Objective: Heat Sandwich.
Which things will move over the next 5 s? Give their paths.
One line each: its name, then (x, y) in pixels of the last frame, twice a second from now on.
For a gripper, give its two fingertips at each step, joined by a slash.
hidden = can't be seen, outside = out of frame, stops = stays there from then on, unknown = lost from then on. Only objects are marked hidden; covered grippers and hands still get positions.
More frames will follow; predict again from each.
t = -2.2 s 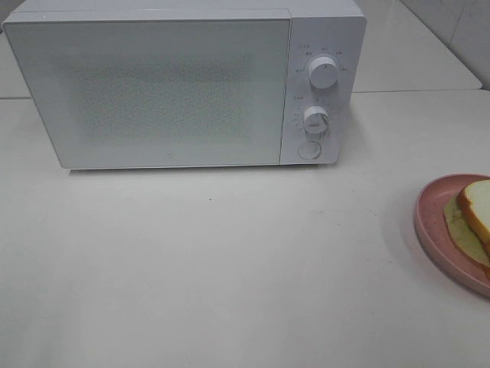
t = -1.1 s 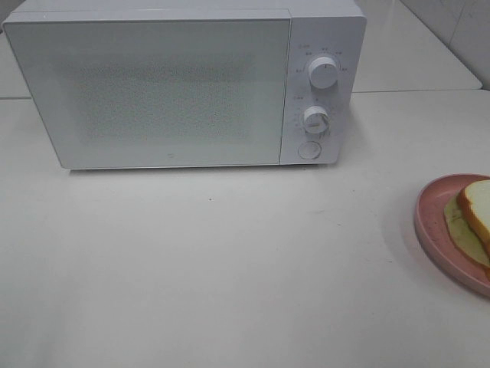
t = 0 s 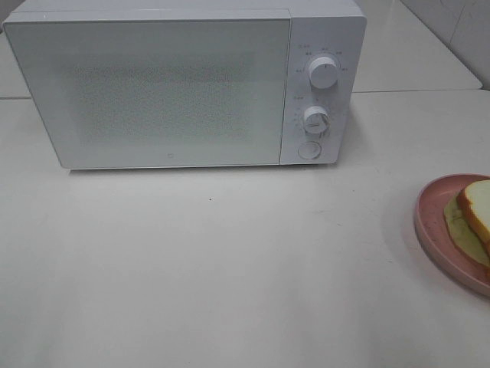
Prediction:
black robot gripper: outside (453, 111)/(456, 107) (431, 112)/(434, 107) (398, 120)/(401, 115) (368, 132)/(371, 128) (338, 144)/(341, 141) (325, 146)/(328, 146) (335, 144)/(337, 147) (345, 154)/(346, 158) (335, 161)/(336, 165) (322, 156)/(323, 160)

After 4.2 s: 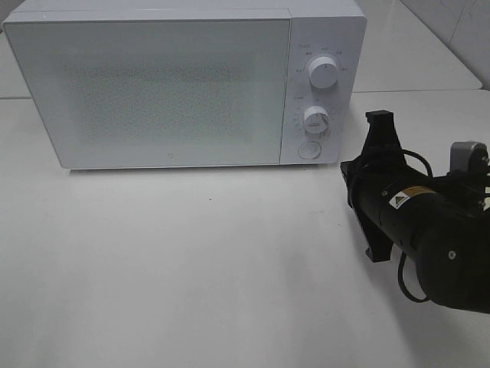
white microwave door: (155, 92) (155, 92) (155, 92) (155, 92) (155, 92) (155, 93) (149, 105) (118, 137) (87, 169) (75, 182) (75, 182)
black robot gripper: (342, 164)/(344, 169) (330, 159)/(331, 163) (317, 154)/(318, 158) (308, 150)/(309, 154) (305, 149)/(306, 152) (305, 148)/(306, 151) (305, 146)/(306, 150) (305, 146)/(306, 150) (305, 146)/(306, 150) (307, 147)/(308, 151) (305, 157)/(307, 162)

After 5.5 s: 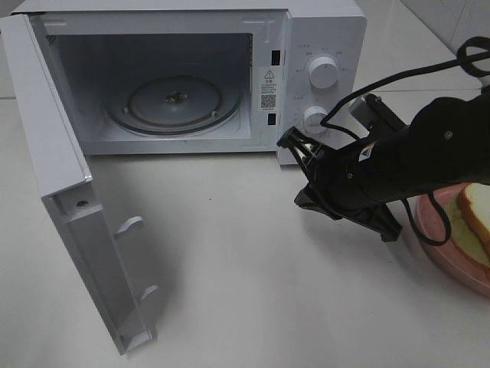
pink plate with sandwich: (470, 234) (470, 234) (470, 234) (470, 234) (470, 234) (470, 234) (470, 234) (472, 234) (477, 231) (482, 223) (485, 212)
black robot gripper: (299, 198)/(301, 202) (321, 250)/(327, 251) (343, 279)/(406, 265) (383, 258)/(447, 239) (401, 251)/(468, 230) (391, 268)/(457, 247) (408, 266)/(447, 251) (424, 261)/(441, 250) (433, 260)/(445, 249) (446, 254)/(456, 243) (458, 247)/(465, 236)

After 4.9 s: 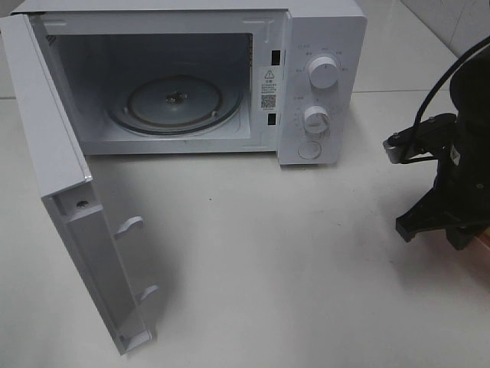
pink plate with sandwich: (486, 215) (481, 204) (476, 192) (448, 187) (394, 181) (341, 174) (306, 171) (280, 169) (255, 159) (233, 146) (200, 133)
black robot gripper: (458, 248)/(465, 238) (456, 241)/(463, 229) (454, 234)/(460, 219) (435, 232)/(439, 210) (396, 227)/(398, 202) (359, 219)/(361, 195) (336, 213)/(339, 192) (320, 206)/(324, 186) (301, 192)/(306, 174) (276, 175)/(281, 159) (237, 160)/(242, 145)

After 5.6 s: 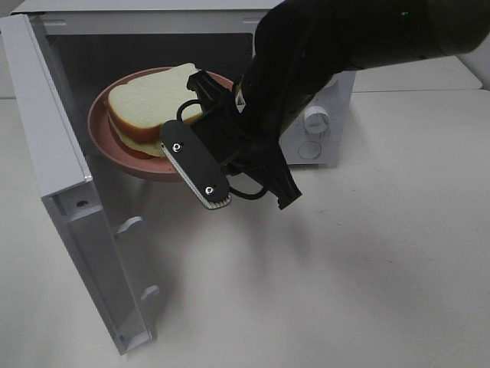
pink plate with sandwich: (165, 123) (156, 111) (149, 100) (155, 95) (159, 87) (167, 87) (170, 94) stops
black robot gripper: (196, 146)/(200, 133) (179, 132)/(183, 120) (165, 120)/(168, 110) (164, 116)/(167, 106) (166, 109)/(169, 100) (174, 109)/(176, 100) (177, 115)/(179, 105) (176, 124)/(178, 100) (176, 131)/(177, 92) (178, 134)/(181, 88) (188, 142)/(192, 87)

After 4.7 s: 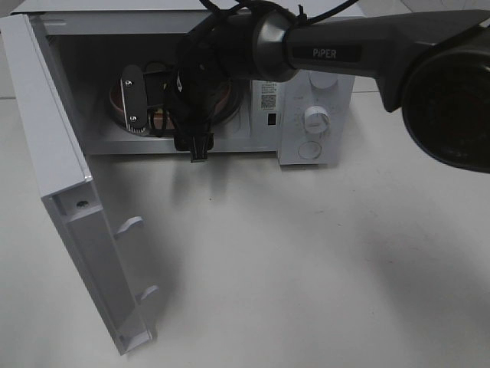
black robot gripper: (180, 134)/(183, 88) (193, 147)/(198, 86) (220, 168)/(228, 94) (254, 194)/(273, 109) (309, 217)/(346, 132) (371, 236)/(421, 157) outside outside outside outside outside

